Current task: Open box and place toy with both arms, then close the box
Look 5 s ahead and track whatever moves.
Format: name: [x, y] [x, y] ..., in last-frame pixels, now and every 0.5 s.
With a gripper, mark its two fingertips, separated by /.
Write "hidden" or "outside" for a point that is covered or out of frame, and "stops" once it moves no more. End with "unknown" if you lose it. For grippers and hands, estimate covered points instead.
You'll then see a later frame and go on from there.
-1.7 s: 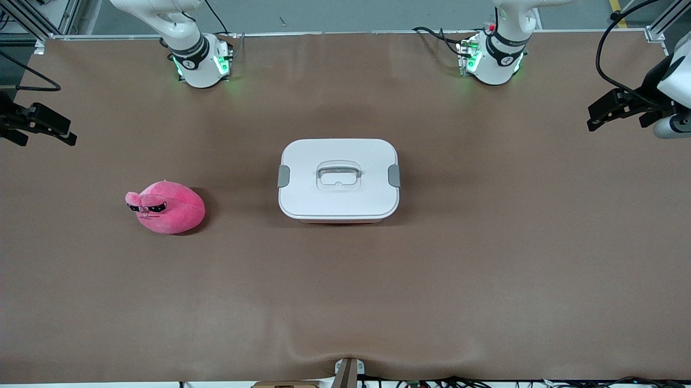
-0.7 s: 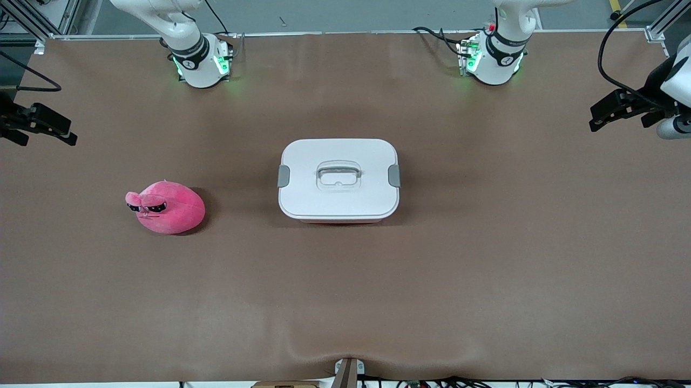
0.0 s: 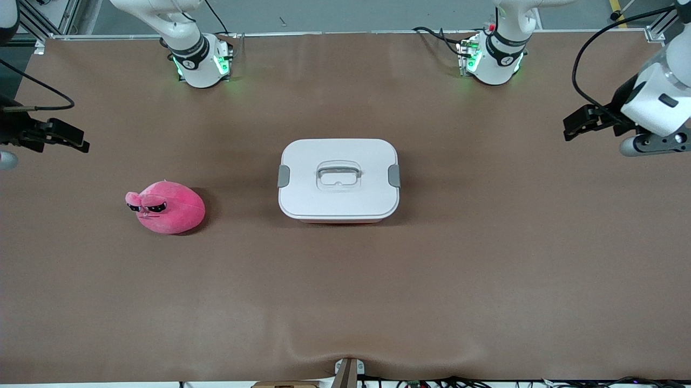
robot's left gripper: [566, 138]/[612, 133] [547, 149]/[589, 140] [496, 151]/[534, 136] [456, 149]/[488, 125] [399, 155]/[422, 127] [353, 161]/[365, 133] [344, 168]/[348, 148] [336, 183]/[337, 163] stops
robot's right gripper: [45, 148]/[87, 148] [79, 165]/[119, 163] [109, 186]/[145, 183] [120, 199]/[155, 196] [131, 203]/[163, 200] [136, 202]/[162, 200] [137, 201]/[162, 199] [141, 201]/[160, 199] [148, 201]/[151, 201] [144, 202]/[146, 202] [136, 199]/[138, 198]

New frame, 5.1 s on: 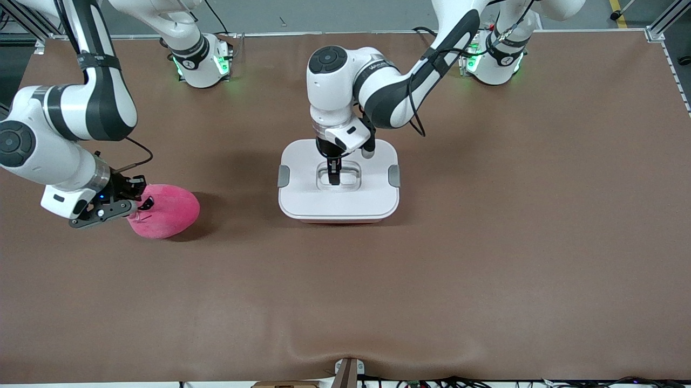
pink plush toy: [163, 211] [158, 203] [165, 200] [172, 196] [183, 193] [206, 187] [229, 173] [259, 164] [283, 171] [294, 175] [300, 171]
white box lid with grey handle: [339, 178] [339, 178] [339, 179] [339, 179] [340, 177] [342, 163] [398, 175] [459, 189] [506, 193] [536, 194] [542, 195]
robot's left gripper: [334, 184]/[334, 165] [336, 183]/[336, 168] [337, 180]/[337, 173] [336, 176]/[336, 174] [336, 172]/[336, 170] [338, 155]/[339, 153] [388, 166]/[389, 164] [461, 186]/[462, 184] [516, 192]/[518, 189] [546, 194]/[548, 193] [549, 197]/[551, 196]
robot's right gripper: [135, 198]/[137, 198] [128, 191]/[130, 190] [138, 188]/[140, 187] [137, 184]/[139, 183] [157, 176]/[159, 174] [183, 167]/[185, 165] [207, 144]/[208, 142] [244, 136]/[245, 134] [274, 151]/[275, 149] [286, 150]/[286, 148] [298, 146]/[297, 144]

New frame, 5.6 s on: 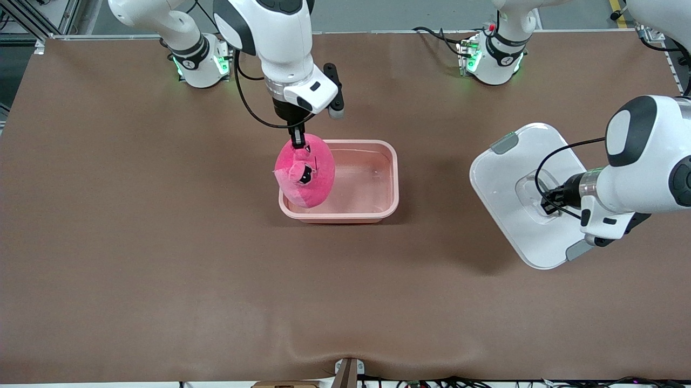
pink plush toy: [304, 170] [319, 176] [334, 181] [349, 186] [350, 186] [350, 186] [350, 186] hidden hidden hidden hidden
white box lid with grey handle: [538, 195] [537, 195] [535, 196] [534, 196] [518, 195] [474, 188] [431, 180] [396, 183] [364, 187] [348, 189] [343, 185]
robot's left gripper: [545, 197]/[548, 195] [545, 197]/[547, 195] [544, 197]/[546, 196] [541, 198]/[544, 197] [526, 197]/[528, 196] [482, 190]/[484, 188] [431, 179]/[432, 176] [391, 183]/[392, 180] [366, 184]/[367, 181] [349, 182]/[349, 179] [338, 176]/[338, 174]
robot's right gripper: [299, 146]/[299, 144] [298, 146]/[298, 144] [298, 148]/[297, 143] [296, 154]/[293, 140] [252, 170]/[255, 137] [159, 190]/[179, 155] [85, 180]/[121, 153] [55, 163]/[101, 158] [39, 156]/[83, 156] [36, 156]/[80, 157] [23, 151]/[66, 152]

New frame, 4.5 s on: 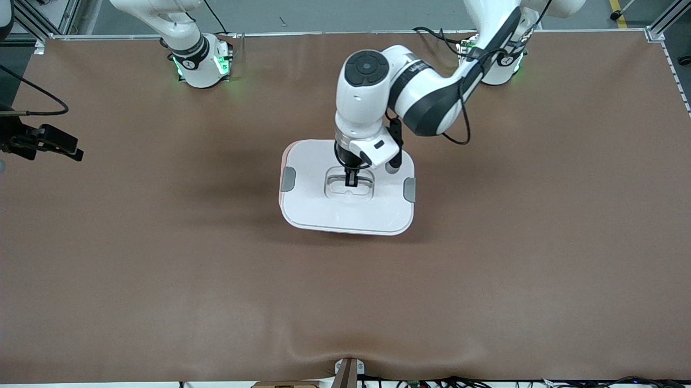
white box lid with grey handle: [348, 189] [343, 185] [338, 181] stops
robot's left gripper: [349, 182]/[349, 179] [338, 176]/[338, 174] [336, 176]/[336, 174] [337, 177]/[337, 175] [336, 174]/[336, 172] [336, 173]/[336, 171] [337, 173]/[337, 171] [337, 172]/[337, 170] [340, 175]/[341, 169] [350, 179]/[354, 153] [412, 185]/[427, 153]
robot's right gripper: [36, 156]/[80, 157] [22, 151]/[66, 151] [4, 145]/[50, 146] [12, 145]/[57, 145] [15, 146]/[60, 146] [18, 148]/[62, 148] stops

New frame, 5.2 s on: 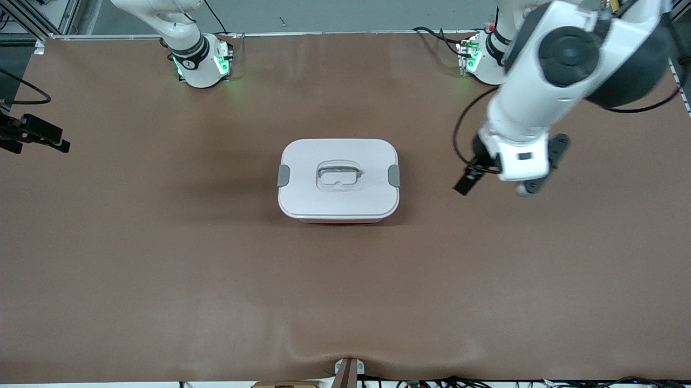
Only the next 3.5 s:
robot's left gripper: [458, 189]/[480, 158] [540, 181]/[576, 161] [561, 150]/[605, 139] [560, 131]/[605, 124] [574, 129]/[621, 125] [580, 121]/[628, 118] stops
robot's right gripper: [23, 149]/[67, 148] [19, 150]/[62, 150] [21, 150]/[66, 152] [31, 149]/[77, 150] [36, 149]/[81, 148] [16, 144]/[63, 145] stops

